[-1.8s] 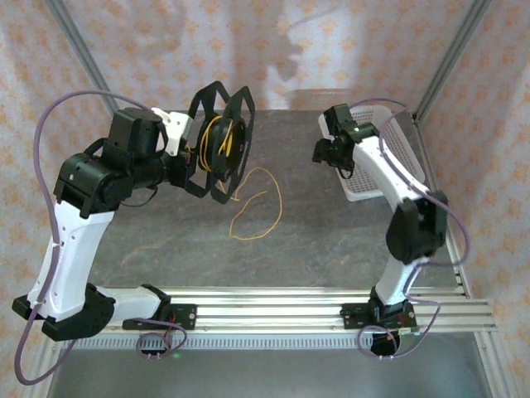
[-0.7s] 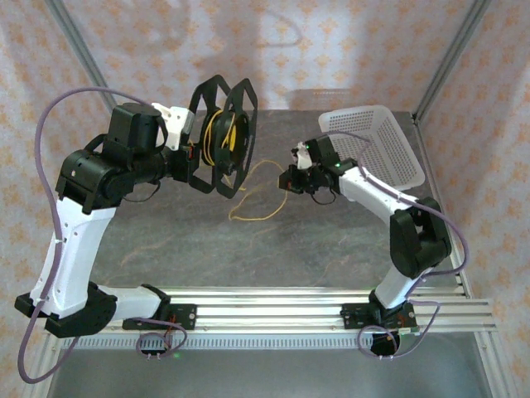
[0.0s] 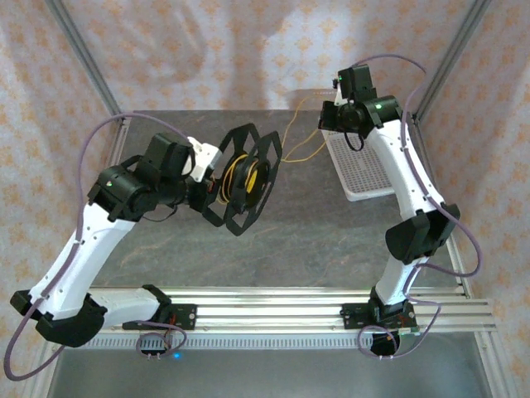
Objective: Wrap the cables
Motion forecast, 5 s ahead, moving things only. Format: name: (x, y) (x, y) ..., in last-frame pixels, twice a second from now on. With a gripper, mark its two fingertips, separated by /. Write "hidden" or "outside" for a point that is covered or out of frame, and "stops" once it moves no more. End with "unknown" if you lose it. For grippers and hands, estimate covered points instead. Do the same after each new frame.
black cable reel: (243, 178) (239, 175) (236, 155) (219, 135) (215, 129) (201, 128) (201, 127) (206, 127) (209, 116) (208, 105) (206, 100)
yellow cable: (265, 158) (268, 156) (259, 155) (234, 161) (226, 160) (213, 155) (212, 152) (214, 149) (215, 136) (212, 122) (213, 119)
robot's left gripper: (216, 189)/(216, 190) (214, 184)/(214, 185) (215, 164)/(216, 164) (205, 145)/(205, 145) (205, 141)/(205, 141) (180, 140)/(180, 140) (187, 136)/(187, 136) (189, 137)/(189, 136) (191, 127)/(191, 126) (191, 126)/(192, 126) (184, 113)/(184, 113)
robot's right gripper: (327, 120)/(327, 120) (320, 123)/(320, 123) (280, 142)/(280, 142) (242, 199)/(242, 199) (234, 212)/(234, 212) (238, 216)/(238, 216) (220, 211)/(220, 211) (229, 222)/(229, 222) (255, 197)/(255, 197) (260, 183)/(264, 182) (251, 202)/(270, 193)

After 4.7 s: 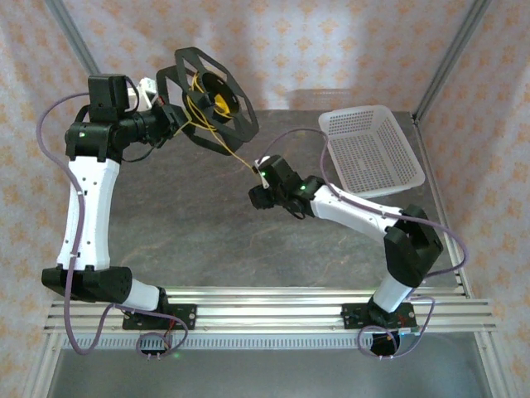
black cable reel: (207, 101) (206, 100) (204, 99) (208, 101) (213, 105) (221, 115) (240, 150) (257, 190) (262, 205) (260, 201) (265, 195)
yellow cable: (211, 116) (215, 121) (218, 125) (222, 128) (226, 131) (234, 137) (257, 159) (274, 184) (278, 190) (276, 184) (280, 176)
robot's left gripper: (188, 118)/(188, 118) (185, 116)/(185, 116) (187, 118)/(187, 118) (190, 120)/(190, 120) (194, 126)/(195, 126) (201, 132)/(201, 132) (211, 165)/(211, 165) (232, 203)/(233, 203) (238, 214)/(238, 214) (236, 202)/(237, 203) (238, 199)/(239, 200)
robot's right gripper: (255, 195)/(267, 189) (248, 192)/(269, 184) (273, 166)/(293, 167) (297, 176)/(314, 180) (292, 169)/(302, 169) (320, 157)/(320, 157) (373, 134)/(373, 134) (382, 117)/(382, 117) (377, 117)/(377, 117) (368, 99)/(368, 99) (347, 78)/(347, 78)

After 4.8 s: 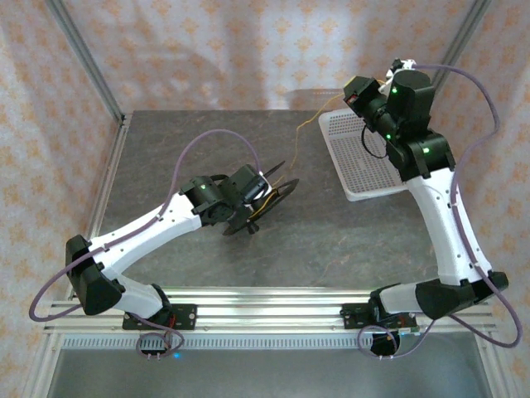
black cable reel: (260, 199) (273, 188) (256, 177) (244, 166) (238, 157) (238, 155) (239, 154) (240, 149) (244, 137) (253, 137) (263, 143)
yellow cable: (275, 180) (287, 170) (266, 164) (251, 162) (244, 166) (242, 171) (244, 169) (247, 164) (251, 150) (255, 143) (264, 147)
robot's left gripper: (237, 201)/(237, 201) (249, 192)/(249, 193) (241, 184)/(241, 184) (229, 173)/(229, 173) (222, 164)/(222, 164) (224, 164)/(224, 164) (224, 162)/(225, 161) (225, 156)/(225, 156) (229, 146)/(229, 146) (230, 149)/(231, 149) (239, 157)/(240, 157)
robot's right gripper: (350, 83)/(350, 83) (348, 70)/(348, 70) (298, 93)/(298, 93) (267, 154)/(267, 154) (273, 191)/(274, 191) (245, 223)/(245, 223) (275, 225)/(275, 225) (277, 217)/(277, 217) (292, 206)/(292, 206) (300, 180)/(300, 180) (298, 151)/(298, 151)

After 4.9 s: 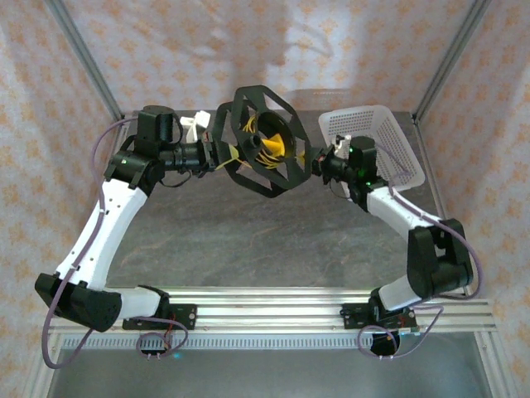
black cable reel: (262, 141) (269, 151) (274, 154) (274, 159) (272, 151) (254, 155) (250, 151) (244, 154) (246, 160) (251, 165) (255, 171)
yellow cable: (263, 146) (267, 151) (270, 152) (270, 156) (270, 153) (252, 155) (248, 154) (244, 156) (246, 160) (251, 164) (256, 169)
robot's left gripper: (237, 155)/(237, 155) (236, 164)/(236, 164) (236, 164)/(236, 164) (235, 165)/(236, 165) (236, 160)/(236, 160) (232, 166)/(232, 165) (233, 161)/(234, 161) (219, 171)/(220, 171) (222, 180)/(222, 180) (220, 181)/(220, 181) (222, 187)/(223, 187)
robot's right gripper: (300, 156)/(300, 156) (301, 152)/(301, 152) (317, 154)/(317, 154) (313, 164)/(314, 164) (312, 161)/(320, 167) (322, 147)/(328, 159) (325, 161)/(335, 172) (319, 143)/(330, 151) (309, 116)/(320, 127) (316, 132)/(328, 133) (320, 145)/(332, 140)

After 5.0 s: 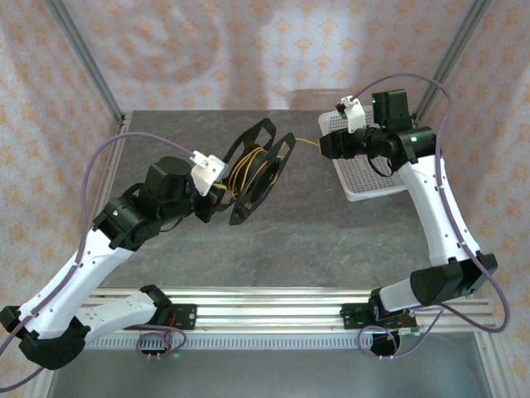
black cable reel: (255, 171) (256, 173) (258, 176) (259, 176) (260, 164) (253, 155) (244, 153) (234, 151) (241, 151) (246, 151) (251, 146)
yellow cable: (256, 169) (257, 171) (257, 173) (258, 171) (257, 161) (251, 156) (242, 157) (233, 158) (239, 157) (245, 156) (249, 150)
robot's left gripper: (222, 186)/(223, 187) (223, 190)/(224, 191) (224, 191)/(224, 191) (228, 191)/(229, 191) (235, 178)/(236, 178) (230, 170)/(231, 170) (219, 159)/(220, 159) (220, 160)/(221, 160) (224, 161)/(224, 161) (229, 161)/(230, 161) (232, 159)/(232, 158)
robot's right gripper: (320, 145)/(333, 140) (313, 153)/(323, 148) (313, 152)/(313, 152) (306, 138)/(306, 138) (262, 143)/(262, 143) (245, 158)/(245, 158) (234, 181)/(234, 181) (239, 203)/(239, 203) (264, 200)/(264, 200) (273, 183)/(273, 183) (274, 174)/(274, 174)

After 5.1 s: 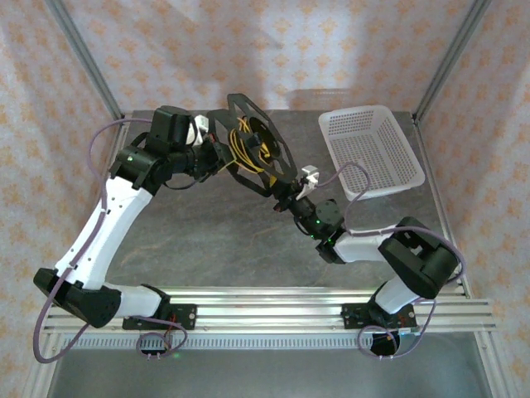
black cable reel: (252, 145) (253, 146) (251, 148) (253, 148) (254, 148) (250, 146) (247, 145) (246, 148) (258, 157) (255, 167) (256, 172)
yellow cable: (249, 149) (251, 149) (249, 152) (251, 154) (252, 156) (249, 154) (245, 152) (244, 155) (255, 162) (255, 171) (256, 173)
robot's left gripper: (234, 158)/(234, 158) (237, 158)/(238, 157) (236, 158)/(236, 158) (235, 161)/(236, 161) (235, 162)/(236, 161) (233, 160)/(234, 160) (224, 156)/(225, 156) (230, 163)/(230, 162) (244, 169)/(244, 169) (238, 188)/(240, 185) (219, 210)/(230, 198)
robot's right gripper: (274, 174)/(274, 174) (268, 171)/(268, 171) (267, 176)/(268, 176) (267, 181)/(275, 179) (258, 182)/(272, 177) (264, 208)/(280, 201) (291, 182)/(312, 177) (304, 184)/(334, 189) (302, 198)/(334, 203) (302, 200)/(333, 205) (313, 200)/(344, 207)

